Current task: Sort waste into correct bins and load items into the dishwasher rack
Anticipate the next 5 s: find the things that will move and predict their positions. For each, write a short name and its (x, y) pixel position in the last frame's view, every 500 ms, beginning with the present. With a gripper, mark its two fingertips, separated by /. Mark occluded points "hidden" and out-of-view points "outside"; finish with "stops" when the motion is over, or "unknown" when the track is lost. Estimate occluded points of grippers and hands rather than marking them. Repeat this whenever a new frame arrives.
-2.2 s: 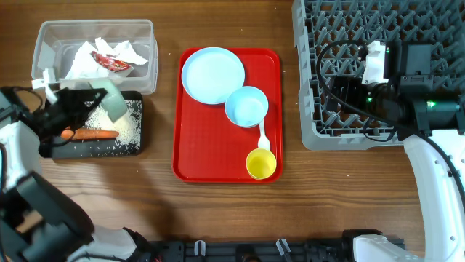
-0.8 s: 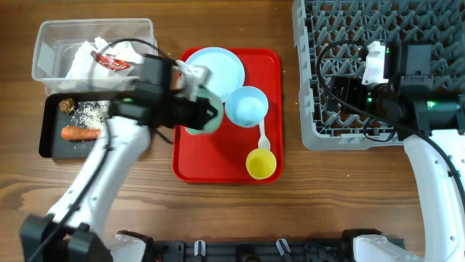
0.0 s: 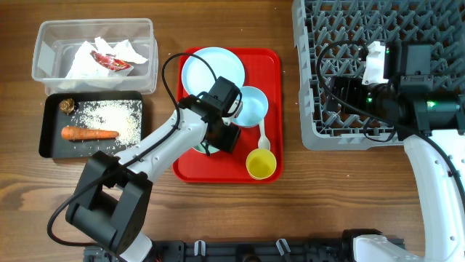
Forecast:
yellow cup: (261, 164) (261, 164) (261, 164) (263, 157) (266, 147) (256, 108) (241, 69) (239, 69) (239, 69) (240, 67) (275, 54)
robot's left gripper: (215, 137)/(234, 145) (221, 111)/(247, 122) (244, 146)/(265, 164) (248, 149)/(265, 163) (255, 156)/(255, 156) (247, 91)/(247, 91) (228, 64)/(228, 64) (230, 63)/(230, 63) (230, 64)/(230, 64) (231, 61)/(229, 68) (223, 56)/(221, 64)
robot's right gripper: (326, 91)/(365, 95) (326, 91)/(365, 94) (326, 89)/(365, 93) (326, 90)/(365, 93) (326, 90)/(365, 93) (308, 73)/(342, 70) (285, 70)/(298, 43) (263, 84)/(259, 55) (246, 83)/(244, 64) (246, 80)/(245, 64) (287, 63)/(286, 50)

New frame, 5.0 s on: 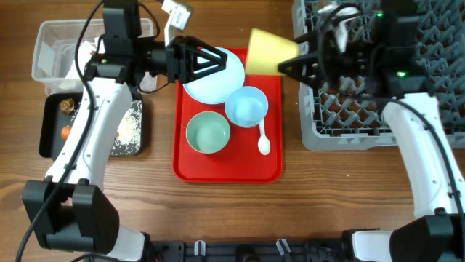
yellow cup: (272, 53) (318, 67) (364, 82) (368, 98) (360, 108) (352, 115) (348, 118) stops
robot's left gripper: (224, 57)/(222, 64) (196, 60)/(211, 59) (180, 75)/(200, 72) (177, 80)/(198, 76) (176, 80)/(198, 76) (176, 80)/(198, 76) (176, 80)/(198, 76) (175, 80)/(199, 76) (174, 79)/(199, 76) (159, 80)/(186, 73) (150, 81)/(183, 71)
robot's right gripper: (283, 65)/(282, 51) (314, 67)/(326, 66) (367, 79)/(392, 84) (363, 97)/(388, 103) (353, 102)/(375, 108) (344, 105)/(376, 114) (347, 87)/(382, 94) (284, 77)/(313, 76) (271, 84)/(292, 83) (261, 96)/(273, 96) (265, 98)/(269, 98)

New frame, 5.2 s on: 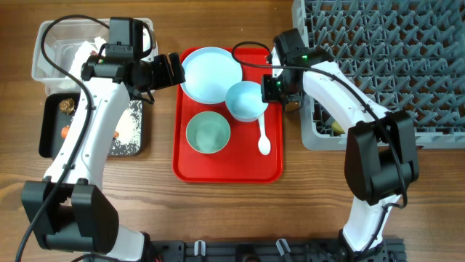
light blue bowl: (246, 101) (259, 81) hidden hidden (378, 12) (373, 13) (362, 16) (350, 26) (343, 32) (340, 33) (338, 34)
robot's right gripper: (267, 97)/(267, 97) (283, 76)/(283, 76) (381, 1)/(381, 1) outside outside outside (373, 1)/(374, 1) (347, 24)/(363, 8) (324, 24)/(349, 2) (312, 24)/(342, 9) (265, 51)/(299, 46)

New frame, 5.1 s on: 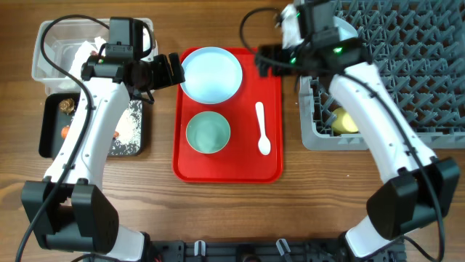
green bowl: (208, 132) (208, 132) (214, 132) (225, 131) (229, 133) (287, 69) hidden hidden hidden hidden (354, 77)
robot's right gripper: (251, 66)/(282, 62) (225, 130)/(249, 122) (230, 128)/(251, 119) (244, 125)/(249, 123) (248, 128)/(249, 128) (310, 58)/(311, 58) (388, 49)/(389, 49) (392, 52)/(392, 52) (395, 55)/(396, 55) (384, 53)/(384, 53) (347, 63)/(369, 48)

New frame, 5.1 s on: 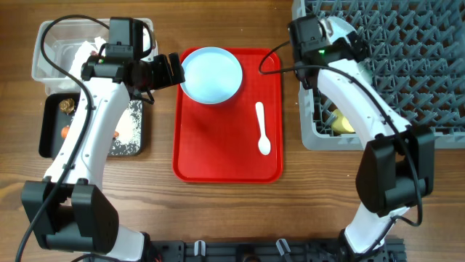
green bowl: (354, 77) (344, 82) hidden (342, 84) (342, 84) (342, 84) hidden hidden hidden (342, 84) (342, 84)
light blue plate: (211, 75) (211, 75) (211, 75) (211, 75) (215, 76) (224, 84) (240, 75) (259, 62) (313, 33) (376, 9) (407, 7)
robot's right gripper: (336, 67)/(365, 46) (322, 52)/(354, 33) (256, 21)/(295, 12) (234, 69)/(253, 66) (243, 78)/(256, 76) (254, 88)/(258, 88) (256, 94)/(257, 94) (295, 52)/(295, 52) (332, 30)/(332, 30) (429, 9)/(430, 9) outside

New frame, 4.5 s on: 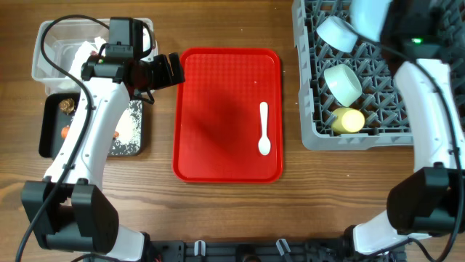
light blue plate: (376, 9) (407, 7) (402, 15) (404, 32) (406, 43) stops
white plastic spoon: (264, 130) (264, 130) (264, 130) (264, 130) (264, 130) (264, 130) (264, 130) (264, 130) (263, 129) (264, 126) (270, 121)
robot's right gripper: (429, 9)/(430, 9) outside (446, 2)/(447, 2) (439, 13)/(442, 12) (419, 14)/(464, 10) (379, 8)/(421, 22) (264, 99)/(294, 99) (250, 138)/(271, 134) (254, 134)/(268, 132) (262, 135)/(263, 135) (302, 83)/(304, 83)

